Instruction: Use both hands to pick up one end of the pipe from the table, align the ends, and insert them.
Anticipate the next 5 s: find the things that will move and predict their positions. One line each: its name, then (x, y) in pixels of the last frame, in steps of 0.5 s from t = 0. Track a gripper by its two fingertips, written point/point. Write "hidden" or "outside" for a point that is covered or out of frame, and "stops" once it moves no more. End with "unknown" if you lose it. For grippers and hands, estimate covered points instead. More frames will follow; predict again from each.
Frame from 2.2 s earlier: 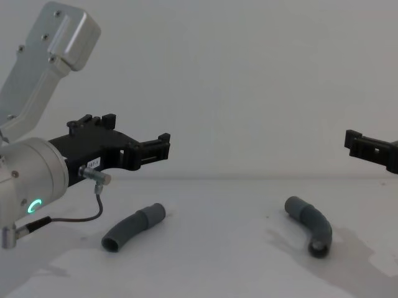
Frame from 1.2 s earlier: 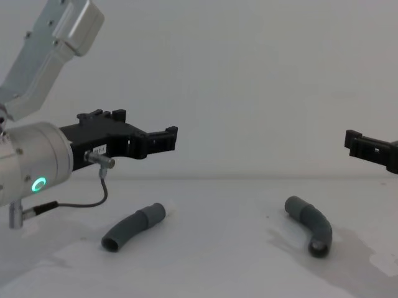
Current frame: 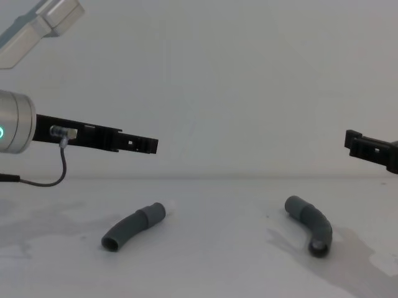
robot's left gripper: (115, 135)/(155, 145) (121, 146)/(162, 158) (126, 158)/(166, 174) (125, 172)/(166, 187) (120, 187)/(161, 201) (123, 190)/(162, 206) (128, 191)/(166, 207) (127, 199)/(166, 215) (124, 201)/(162, 219) (124, 205)/(162, 222) (128, 206)/(163, 221)

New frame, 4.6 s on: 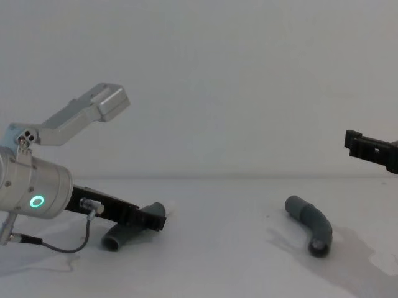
robot's left gripper: (125, 205)/(163, 222) (130, 207)/(162, 221) (138, 210)/(153, 217) stops
robot's right gripper: (349, 137)/outside (349, 137)/outside (349, 137)/outside (349, 137)/outside (348, 137)/outside (333, 150)/(387, 141) (311, 177)/(361, 171) (296, 195)/(344, 190) (290, 208)/(336, 202) (284, 219)/(329, 212) (280, 223)/(326, 215)

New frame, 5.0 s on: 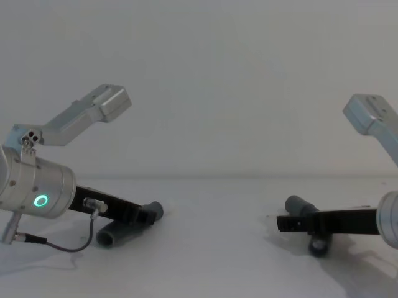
gray hose with white connector: (132, 222) (132, 222) (132, 222) (134, 220) (142, 196) (146, 174) (138, 165) (139, 166) (141, 167) (144, 171) (149, 170)
gray corrugated hose with open cuff: (313, 223) (309, 223) (304, 222) (303, 220) (304, 189) (306, 148) (308, 141) (307, 155) (305, 168) (303, 176) (301, 181)
robot's left gripper: (139, 211)/(152, 217) (139, 211)/(152, 217) (139, 211)/(152, 217) (140, 210)/(153, 216) (148, 184)/(162, 191) (155, 161)/(167, 170) (150, 152)/(159, 162) (151, 151)/(157, 162) (161, 154)/(164, 167) (163, 160)/(165, 174) (165, 159)/(166, 173)
robot's right gripper: (280, 223)/(326, 215) (286, 223)/(316, 218) (296, 222)/(308, 219) (295, 221)/(308, 218) (295, 188)/(308, 186) (298, 145)/(311, 142) (298, 139)/(308, 134) (296, 158)/(303, 150) (292, 170)/(298, 161) (290, 177)/(296, 168) (290, 185)/(295, 176)

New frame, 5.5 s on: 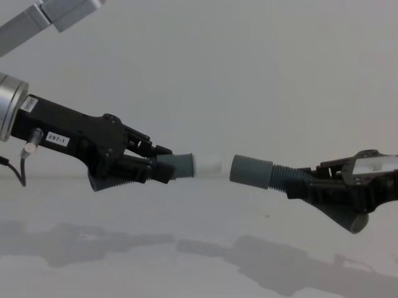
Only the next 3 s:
gray hose with white connector: (153, 169) (157, 168) (160, 166) (162, 170) (164, 171) (162, 173) (156, 180)
gray corrugated hose with open cuff: (300, 186) (299, 187) (298, 188) (295, 185) (293, 182) stops
robot's left gripper: (171, 157)/(172, 171) (175, 156)/(176, 170) (178, 155)/(179, 169) (179, 162)/(180, 176) (183, 159)/(185, 173) (183, 160)/(184, 174) (176, 168)/(176, 183)
robot's right gripper: (288, 188)/(293, 179) (287, 188)/(293, 180) (286, 189)/(292, 180) (284, 183)/(290, 174) (280, 180)/(286, 171) stops

